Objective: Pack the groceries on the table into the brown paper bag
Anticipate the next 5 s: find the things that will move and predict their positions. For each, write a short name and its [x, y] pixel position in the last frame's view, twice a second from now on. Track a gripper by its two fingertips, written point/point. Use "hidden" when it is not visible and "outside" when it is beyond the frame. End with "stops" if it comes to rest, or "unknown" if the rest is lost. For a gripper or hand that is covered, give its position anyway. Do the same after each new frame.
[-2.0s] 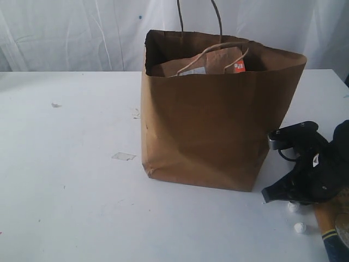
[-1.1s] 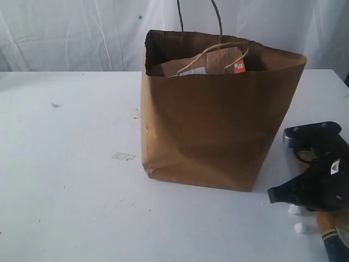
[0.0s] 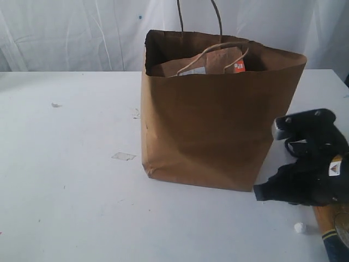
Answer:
robot's right gripper: [270, 186]/[280, 183] [322, 65]/[334, 67] [242, 34]/[252, 33] [274, 52]/[286, 48] [273, 43]/[296, 36] [299, 34]/[306, 31] [344, 31]/[345, 30] outside [305, 225]/[305, 225] [295, 227]/[313, 218] [290, 229]/[308, 220]

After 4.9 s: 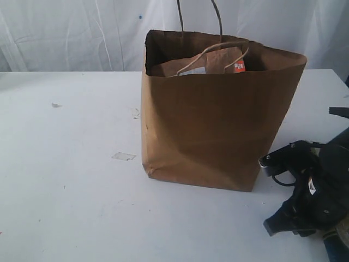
robot's right gripper: [290, 228]/[308, 219] [290, 230]/[305, 223] [294, 228]/[302, 224] [288, 235]/[297, 233] outside [226, 175]/[234, 174] [251, 25]/[259, 25] [244, 48]/[264, 45] outside outside [326, 178]/outside

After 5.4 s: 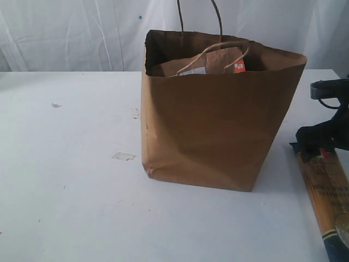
spaghetti packet: [330, 201] [330, 201] [330, 201] [330, 200] [330, 196] [330, 192] [334, 168] [339, 139] [344, 87] [265, 7] [265, 15]
robot's right gripper: [303, 157]/outside [298, 152]/[347, 149] [292, 166]/[338, 163] [293, 170]/[335, 168] [302, 172]/[324, 171] [302, 159]/[322, 160] [325, 93]/[348, 93] outside outside outside outside

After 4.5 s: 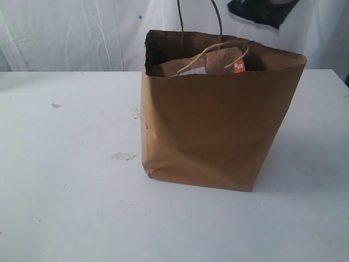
spaghetti packet: [265, 7] [265, 15] [274, 22] [260, 30] [246, 29] [234, 26] [222, 24] [215, 32] [210, 43] [205, 53] [204, 55]
robot's right gripper: outside outside outside outside outside outside outside outside outside [179, 5]/[199, 0] [177, 9]/[197, 4]

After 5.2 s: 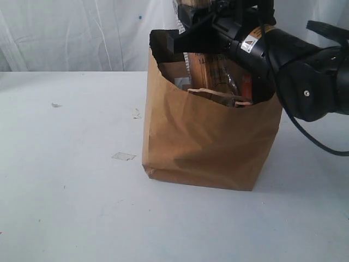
spaghetti packet: [204, 56] [198, 56] stops
robot's right gripper: [176, 10]/[198, 4] [172, 14]/[201, 5] outside outside outside outside outside outside outside outside outside

